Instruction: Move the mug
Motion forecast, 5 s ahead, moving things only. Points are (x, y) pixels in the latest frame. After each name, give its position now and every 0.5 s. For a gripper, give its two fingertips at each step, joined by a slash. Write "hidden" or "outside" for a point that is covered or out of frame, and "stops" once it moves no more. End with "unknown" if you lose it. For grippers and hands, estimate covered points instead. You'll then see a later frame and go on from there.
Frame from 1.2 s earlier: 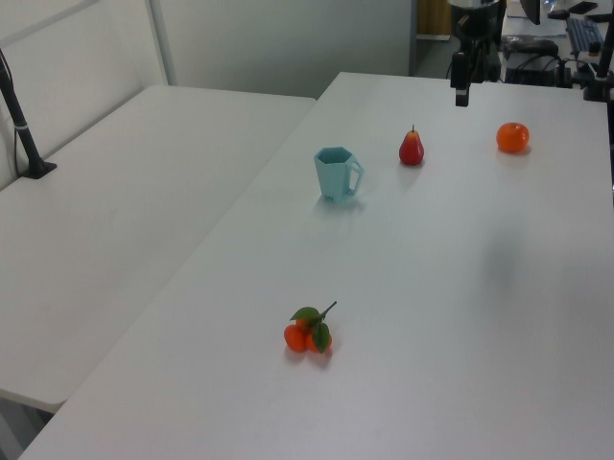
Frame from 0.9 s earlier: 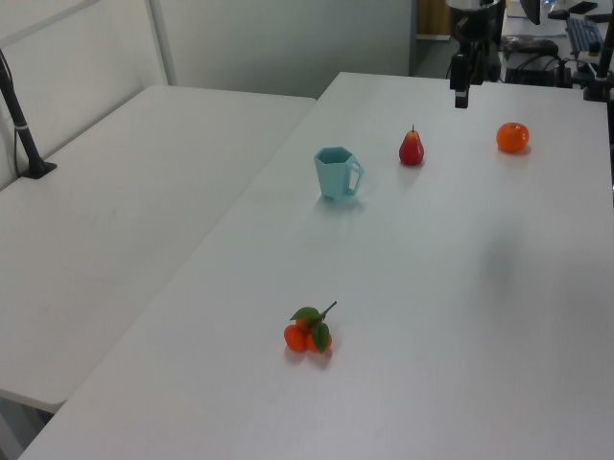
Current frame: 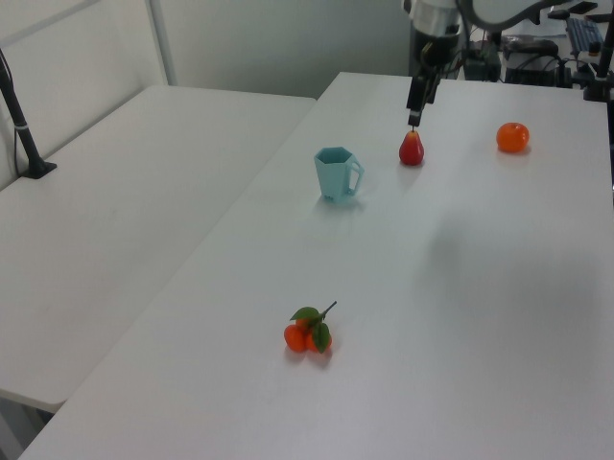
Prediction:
light blue hexagonal mug: (337, 173) (337, 173) (337, 173) (337, 173) (340, 165) (369, 160) (418, 184) (440, 202) (445, 203) stops
gripper: (427, 104)/(413, 125) (392, 132)/(378, 153) (368, 163)/(352, 181) (357, 176)/(350, 184) (353, 172)/(348, 177) (385, 152)/(379, 157) (445, 187)/(440, 194) (463, 194)/(454, 211) (473, 169)/(460, 198) (462, 100)/(448, 125) (476, 71)/(467, 91)

